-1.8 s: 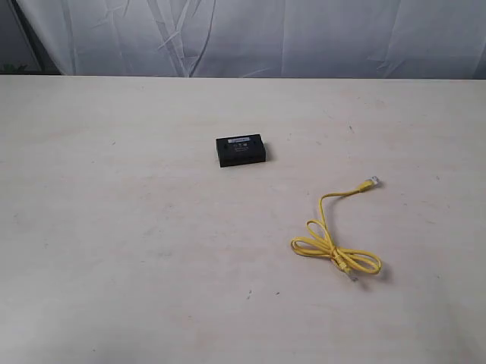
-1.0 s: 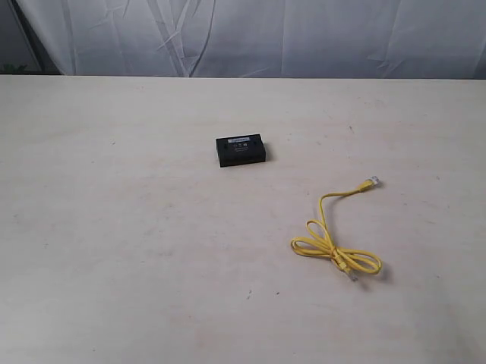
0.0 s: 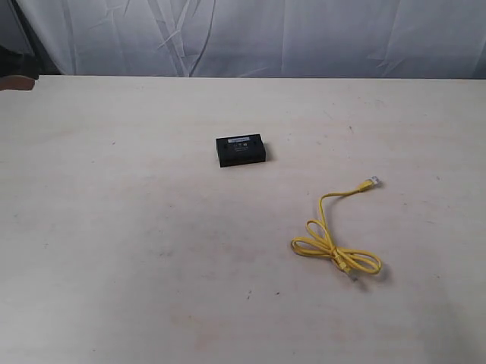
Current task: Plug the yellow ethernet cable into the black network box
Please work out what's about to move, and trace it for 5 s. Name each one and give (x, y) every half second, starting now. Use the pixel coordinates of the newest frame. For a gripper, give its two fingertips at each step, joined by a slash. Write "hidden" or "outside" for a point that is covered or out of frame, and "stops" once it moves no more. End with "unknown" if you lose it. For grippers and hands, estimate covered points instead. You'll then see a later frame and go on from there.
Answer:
black network box: (241, 150) (241, 150) (241, 150) (241, 150) (241, 150) (241, 150) (243, 154) (245, 162) (246, 170) (248, 173) (248, 178)
robot's left gripper: (34, 85)/(34, 85) (128, 99)/(129, 99) (196, 107)/(196, 107) (215, 109)/(215, 109) (229, 121)/(229, 121) (228, 133)/(228, 133) (245, 142)/(245, 142) (246, 153)/(246, 153) (246, 158)/(246, 158) (252, 163)/(252, 163) (249, 167)/(250, 167)

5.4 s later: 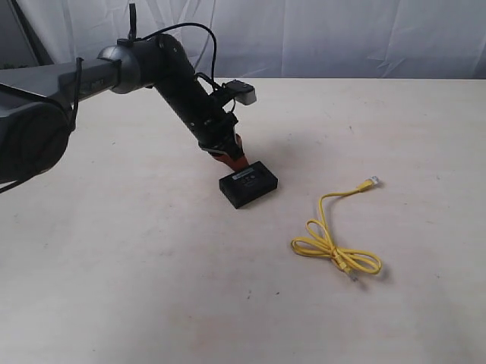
yellow ethernet cable: (336, 240) (336, 240) (336, 240) (336, 240) (336, 240) (336, 240) (336, 240) (336, 240) (336, 240) (336, 240) (366, 246)
robot's left gripper: (247, 175)/(247, 175) (241, 168)/(241, 168) (225, 131)/(225, 131) (210, 133)/(210, 133) (198, 148)/(198, 148) (199, 140)/(199, 140) (199, 140)/(199, 140) (199, 136)/(199, 136) (199, 135)/(200, 135) stops
robot's right gripper: outside outside outside outside outside (464, 109)/(464, 109) (405, 129)/(405, 129) (367, 146)/(403, 154) (357, 157)/(389, 168) (351, 176)/(381, 187) (346, 183)/(373, 193)

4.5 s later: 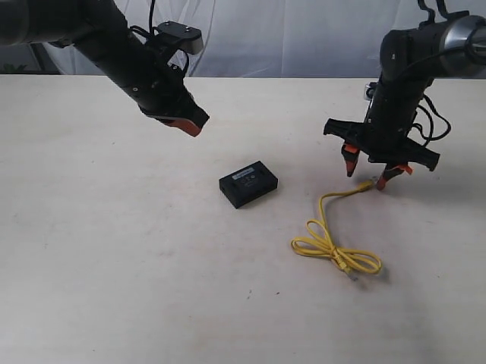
yellow ethernet cable: (336, 240) (366, 246) (396, 253) (421, 234) (402, 236) (391, 237) (387, 236) (387, 235) (387, 235) (387, 235) (384, 230)
robot's left gripper: (200, 133)/(201, 133) (201, 133)/(201, 133) (201, 132)/(202, 133) (199, 139)/(199, 139) (195, 147)/(196, 147) (196, 146)/(196, 147) (196, 146)/(196, 147) (196, 146)/(196, 147) (196, 147)/(196, 147) (196, 147)/(196, 147) (200, 151)/(200, 151)
robot's right gripper: (351, 176)/(381, 187) (346, 183)/(373, 193) (350, 181)/(359, 181) (339, 206)/(343, 200) (299, 218)/(303, 210) (296, 232)/(300, 225) (292, 230)/(296, 223) (287, 219)/(304, 195) (293, 235)/(307, 217) (294, 245)/(305, 226) (299, 225)/(303, 218)

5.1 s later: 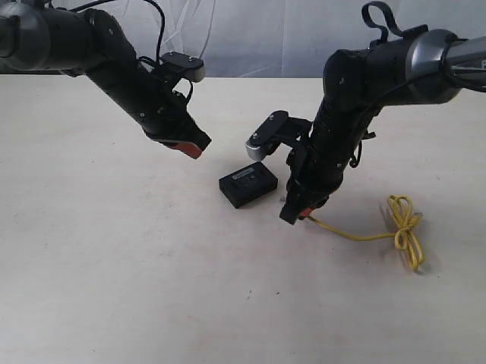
black network box: (248, 184) (248, 184) (248, 184) (248, 184) (248, 184) (248, 185) (248, 185) (248, 185) (246, 187) (239, 192) (235, 199)
yellow ethernet cable: (383, 228) (370, 227) (367, 227) (364, 226) (363, 225) (363, 224) (364, 222) (365, 220) (364, 218) (360, 216) (357, 213)
robot's left gripper: (201, 157)/(201, 157) (216, 162)/(216, 162) (234, 160)/(234, 160) (237, 170)/(237, 171) (241, 170)/(241, 170) (242, 174)/(242, 174) (244, 175)/(244, 175) (250, 174)/(250, 174) (246, 175)/(246, 175) (227, 171)/(227, 172) (191, 153)/(191, 153)
robot's right gripper: (295, 217)/(299, 211) (284, 211)/(289, 206) (280, 217)/(285, 212) (274, 207)/(280, 202) (277, 209)/(282, 204) (275, 204)/(280, 200) (274, 202)/(279, 197) (275, 207)/(279, 202) (273, 203)/(278, 198) (270, 202)/(274, 197) (266, 209)/(268, 204)

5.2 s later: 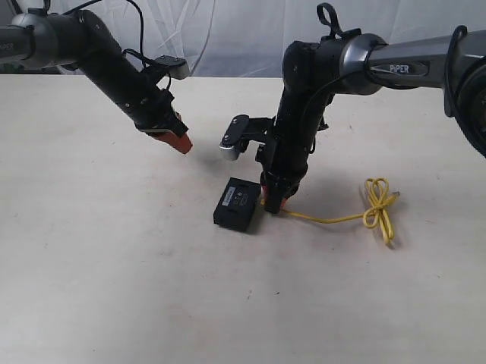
robot's left gripper: (189, 153)/(189, 153) (189, 153)/(189, 153) (150, 106)/(151, 106) (77, 95)/(77, 95) (32, 68)/(32, 68) outside outside outside outside outside outside
robot's right gripper: (269, 213)/(271, 208) (272, 218)/(276, 203) (302, 156)/(305, 151) (418, 124)/(418, 124) outside outside outside outside outside stops

